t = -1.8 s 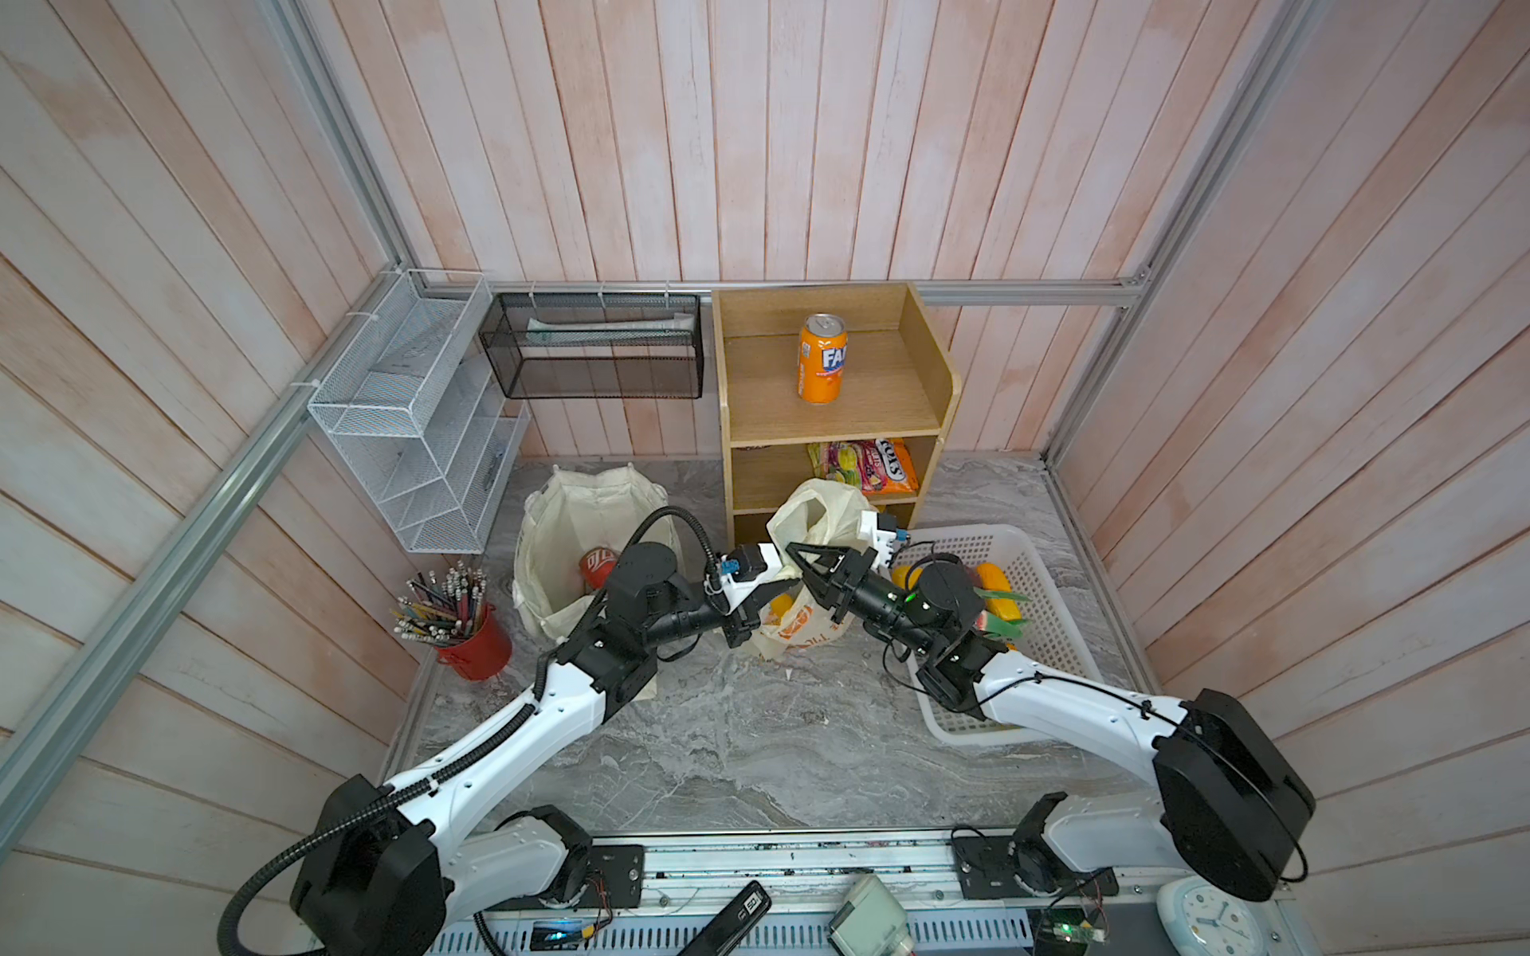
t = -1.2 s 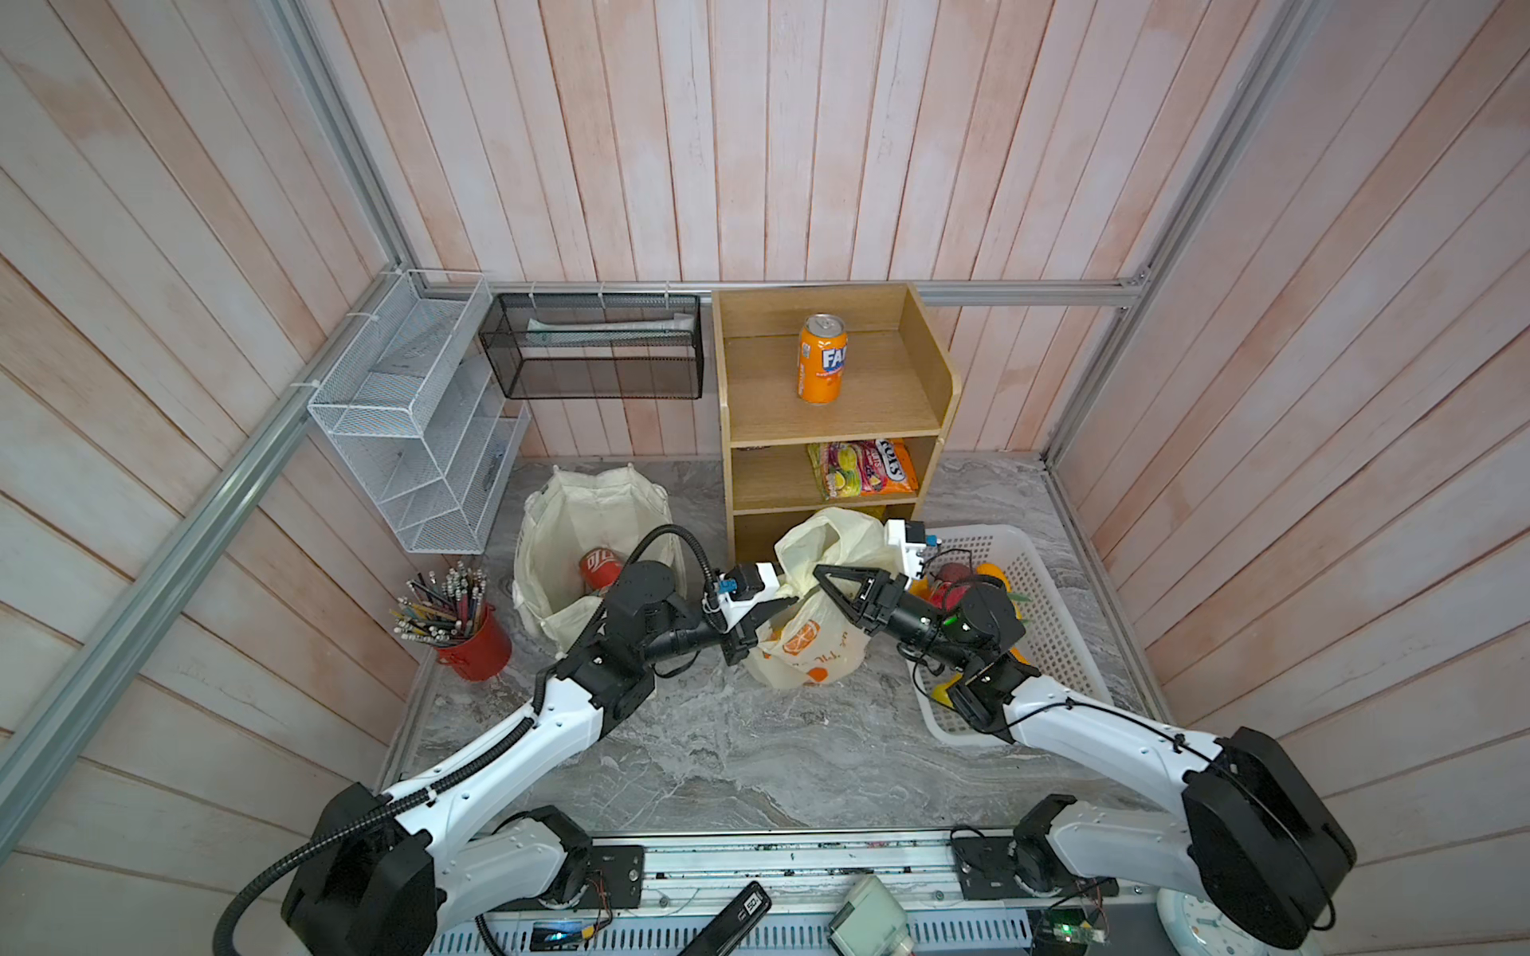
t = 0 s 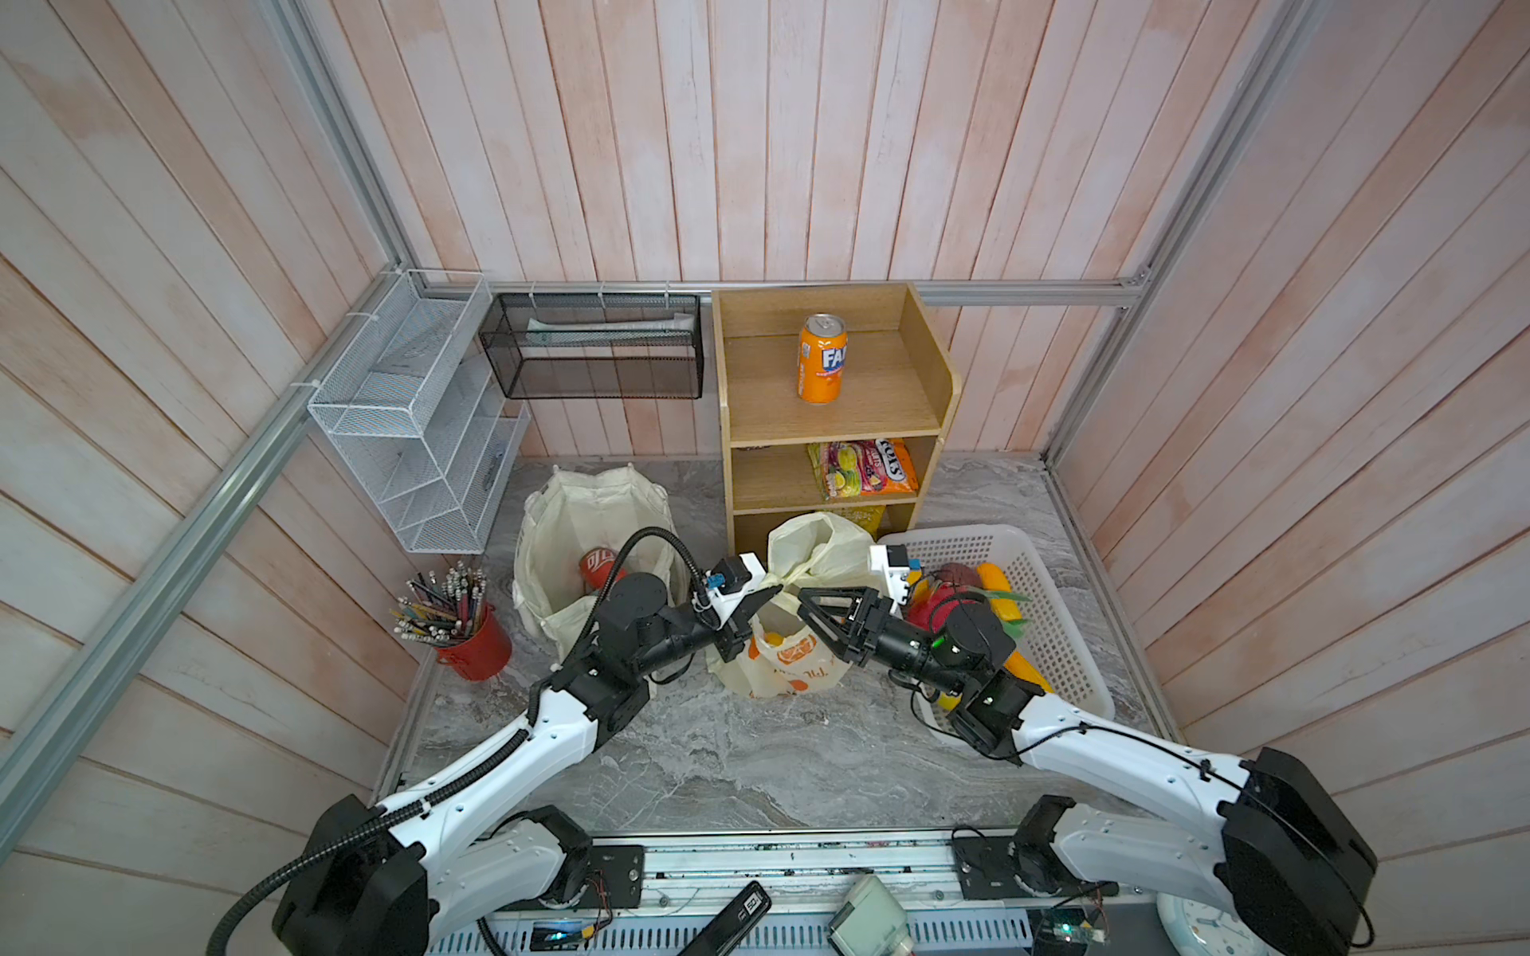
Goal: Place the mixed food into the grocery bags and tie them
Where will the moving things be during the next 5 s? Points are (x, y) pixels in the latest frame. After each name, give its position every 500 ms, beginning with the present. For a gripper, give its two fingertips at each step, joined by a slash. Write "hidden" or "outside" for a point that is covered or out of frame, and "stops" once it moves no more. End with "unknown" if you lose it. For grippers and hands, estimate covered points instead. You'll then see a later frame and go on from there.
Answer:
robot's left gripper: (780, 586)/(780, 586) (784, 591)/(785, 592) (789, 599)/(789, 600) (788, 599)/(789, 599) (789, 602)/(789, 602) (785, 597)/(785, 597) (789, 599)/(789, 600) (793, 605)/(794, 606) (796, 608)/(798, 615) (777, 617)/(788, 643) (792, 573)/(809, 596)
robot's right gripper: (801, 593)/(800, 609) (802, 583)/(799, 602) (796, 577)/(792, 596) (798, 575)/(793, 595) (800, 586)/(798, 607) (810, 588)/(806, 610) (798, 593)/(797, 617) (788, 572)/(786, 594) (784, 577)/(784, 578) (816, 583)/(816, 583) (824, 598)/(824, 597)

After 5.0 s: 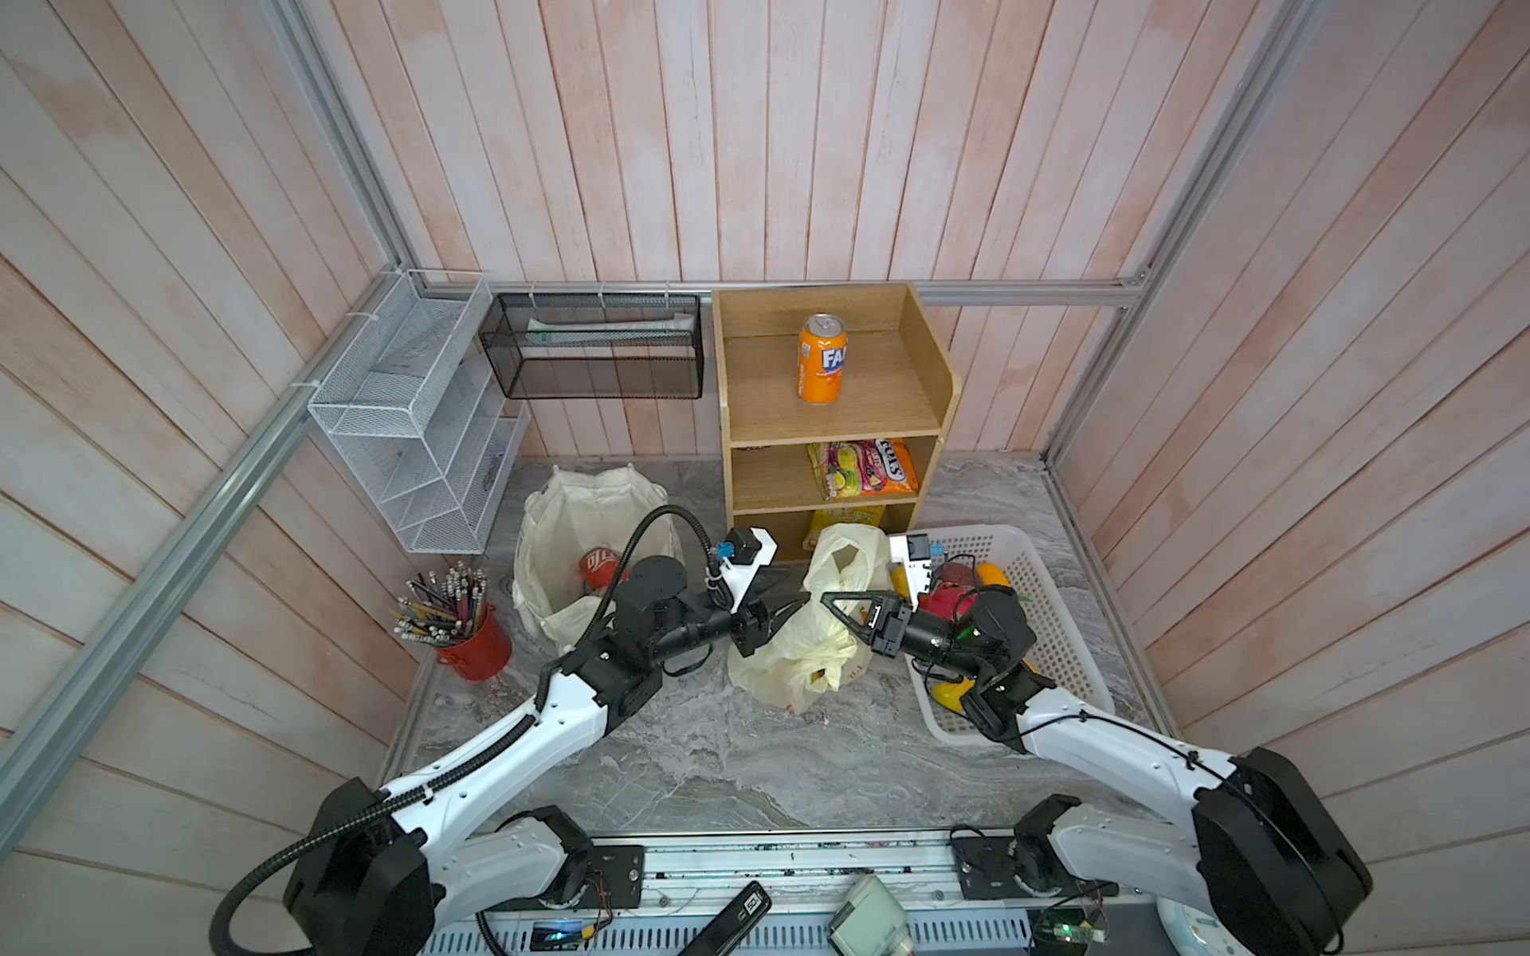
robot's left gripper: (792, 573)/(809, 596) (819, 577)/(820, 577) (805, 597)/(806, 598) (799, 606)/(799, 606) (823, 637)/(823, 638) (796, 610)/(804, 618) (782, 607)/(792, 621) (811, 622)/(817, 634) (825, 626)/(830, 637) (811, 611)/(821, 625) (824, 623)/(832, 636)

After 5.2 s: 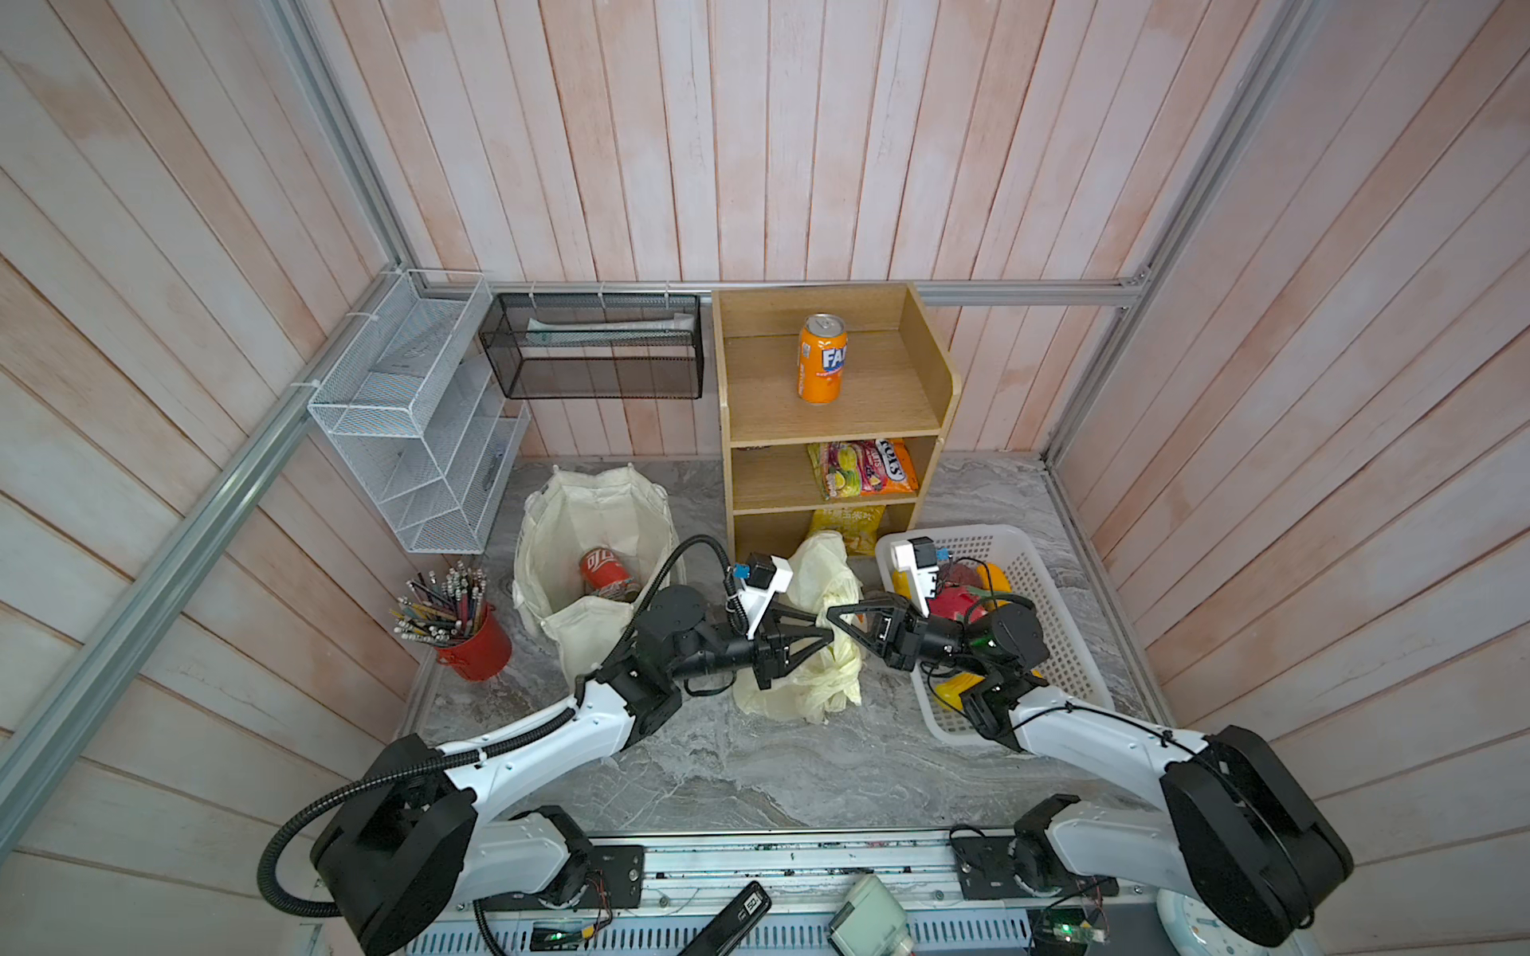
pale yellow plastic bag: (803, 633) (803, 631) (801, 629) (801, 629) (801, 629) (803, 627) (817, 640) (837, 647) (849, 654) (849, 659) (824, 627)
robot's left gripper: (827, 622)/(834, 635) (829, 623)/(830, 623) (811, 602)/(811, 602) (811, 603)/(811, 603) (811, 603)/(811, 603) (808, 600)/(808, 600) (779, 582)/(779, 582) (751, 602)/(751, 602) (744, 607)/(745, 607) (741, 615)/(741, 615) (755, 569)/(755, 569)
robot's right gripper: (829, 613)/(828, 612) (831, 615)/(828, 609) (853, 620)/(852, 610) (841, 656)/(841, 647) (821, 658)/(822, 652) (825, 642)/(826, 642) (884, 612)/(884, 612) (945, 616)/(945, 616) (963, 630)/(963, 631) (966, 635)/(966, 636) (947, 587)/(947, 588)

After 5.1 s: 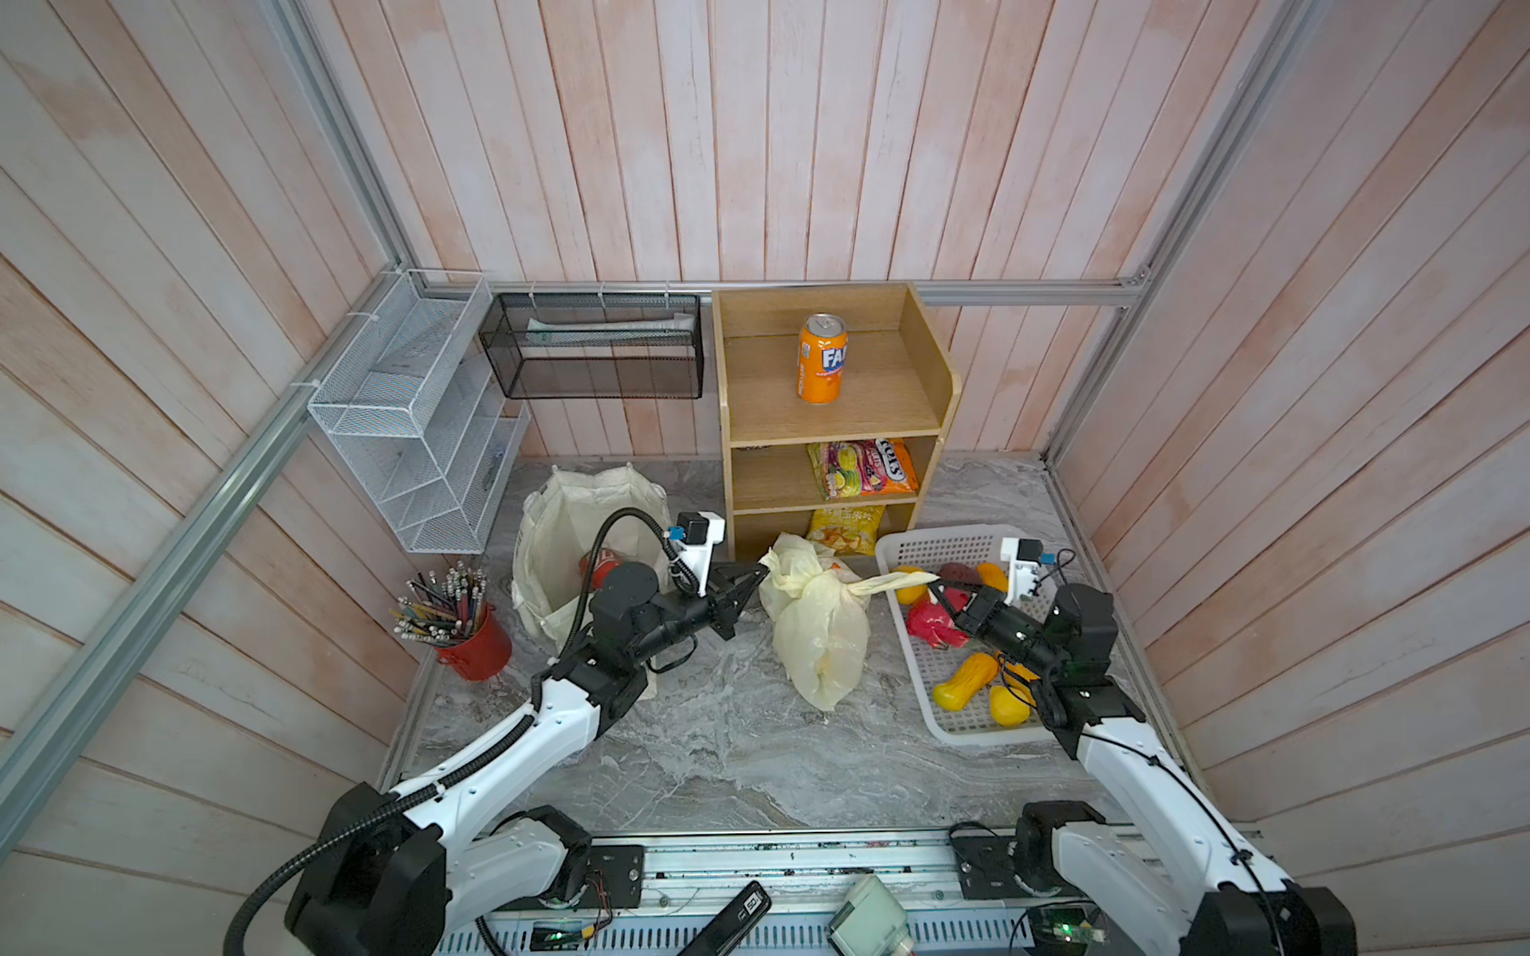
robot's left gripper: (768, 567)/(769, 567) (820, 575)/(820, 576) (816, 571)/(816, 571) (768, 570)/(768, 570) (739, 586)/(740, 586) (755, 572)/(756, 573) (769, 564)/(769, 564) (776, 559)/(776, 559) stops
robot's right gripper: (931, 581)/(932, 582) (837, 557)/(838, 557) (837, 569)/(838, 569) (921, 620)/(921, 621) (947, 632)/(948, 632) (932, 611)/(943, 620) (958, 573)/(979, 583) (863, 565)/(905, 554) (819, 594)/(860, 564) (820, 619)/(859, 588) (825, 615)/(838, 605)

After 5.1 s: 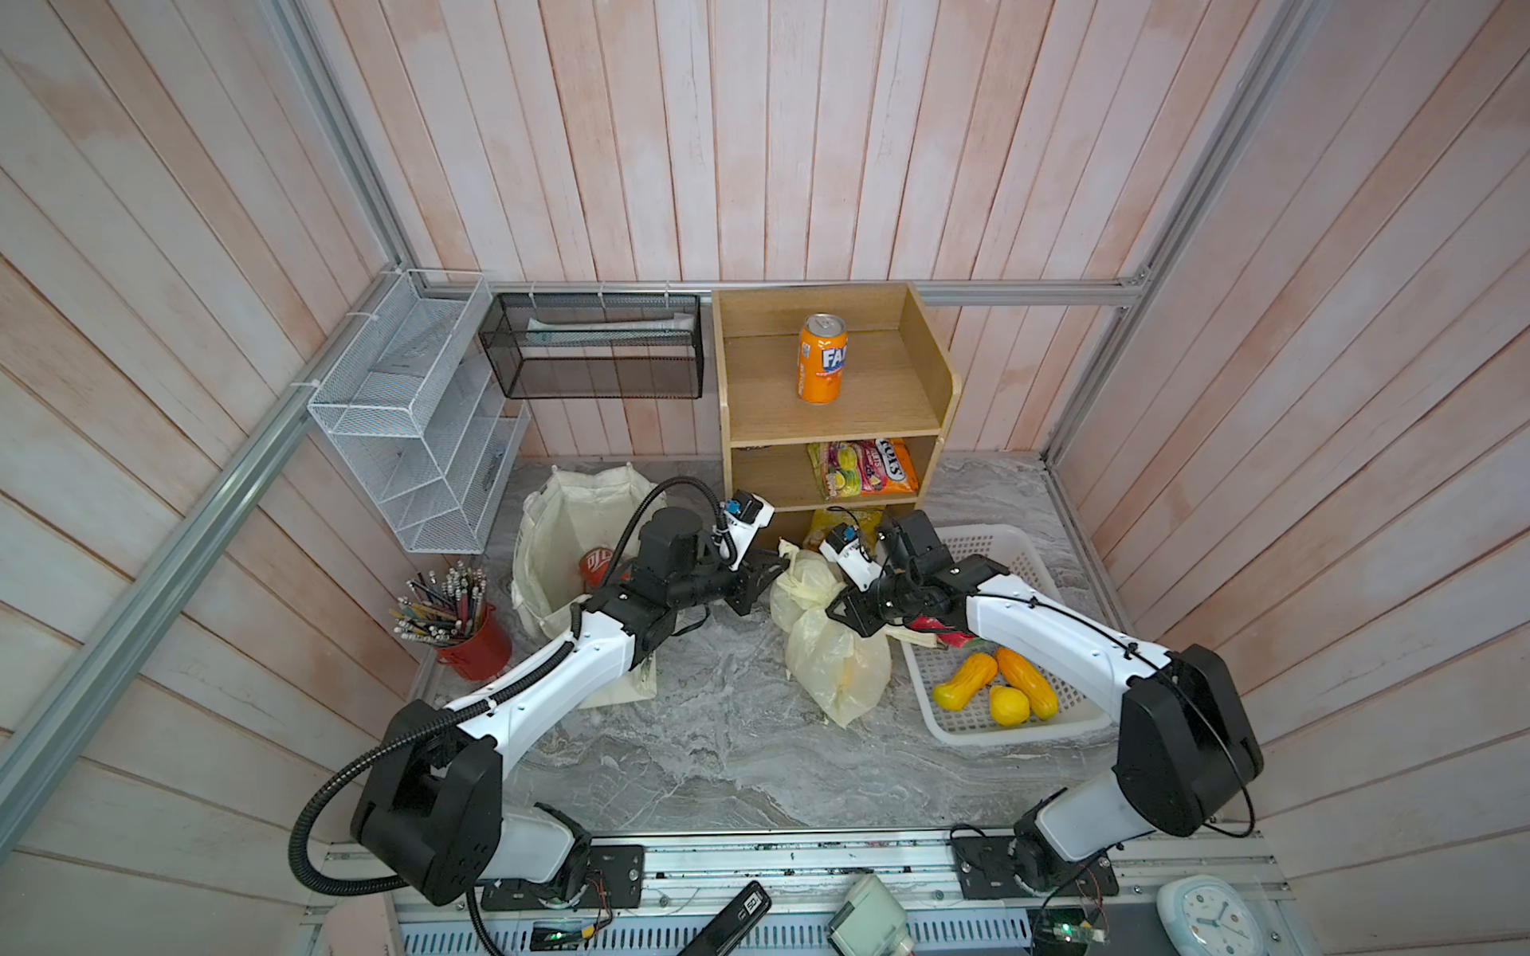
pale yellow plastic bag: (832, 633) (830, 617) (836, 558) (837, 523) (837, 512) (835, 500) (786, 469) (706, 488) (691, 510) (685, 518) (684, 534)
cream canvas tote bag: (595, 578) (595, 578) (597, 580) (598, 581) (614, 583) (679, 599) (693, 605) stops
red soda can: (602, 571) hidden hidden hidden hidden (688, 588) (686, 588) (686, 588) (686, 588) hidden hidden
robot's left gripper: (782, 558)/(788, 564) (763, 519)/(784, 538) (657, 488)/(695, 497) (660, 547)/(691, 555) (696, 561)/(697, 561) (731, 551)/(747, 553) (644, 512)/(671, 513) (627, 559)/(629, 559) (605, 531)/(635, 532) (600, 560)/(630, 560) (630, 565)/(630, 565)
robot's right gripper: (827, 614)/(835, 608) (835, 593)/(836, 592) (853, 539)/(854, 538) (853, 497)/(855, 496) (854, 491)/(855, 491) (851, 480)/(853, 480) (805, 446)/(806, 445) (704, 468)/(706, 467) (696, 485)/(698, 484) (682, 491)/(684, 490) (684, 523)/(685, 523)

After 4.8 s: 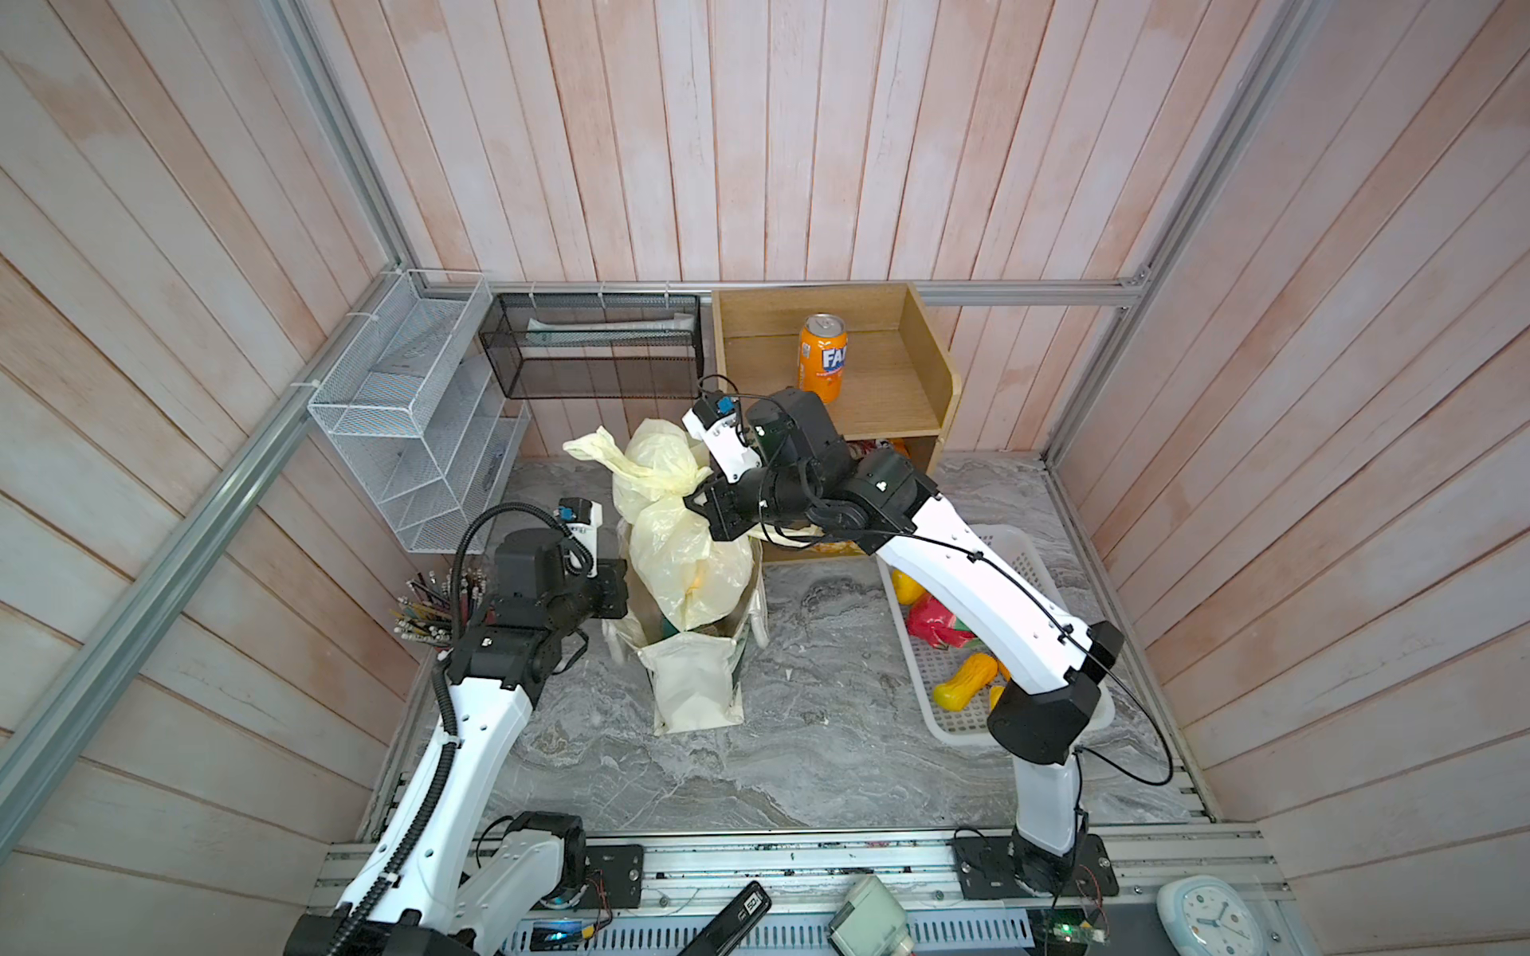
pale yellow plastic bag: (681, 523) (687, 550) (693, 577) stops
robot's left gripper: (624, 566)/(625, 566) (633, 564)/(633, 564) (634, 564)/(635, 564) (635, 564)/(636, 564) (641, 563)/(641, 563) (627, 532)/(677, 535) (569, 484)/(635, 486) (513, 547)/(580, 532) (520, 607)/(581, 591) (556, 597)/(613, 592) (566, 575)/(623, 574)
robot's right gripper: (684, 503)/(685, 502) (689, 568)/(690, 567) (693, 612)/(694, 611) (675, 616)/(699, 598) (673, 535)/(706, 514) (754, 492)/(793, 475) (950, 469)/(998, 474) (999, 529)/(1061, 549) (1001, 576)/(1063, 595) (980, 588)/(1042, 597) (983, 567)/(1043, 574)

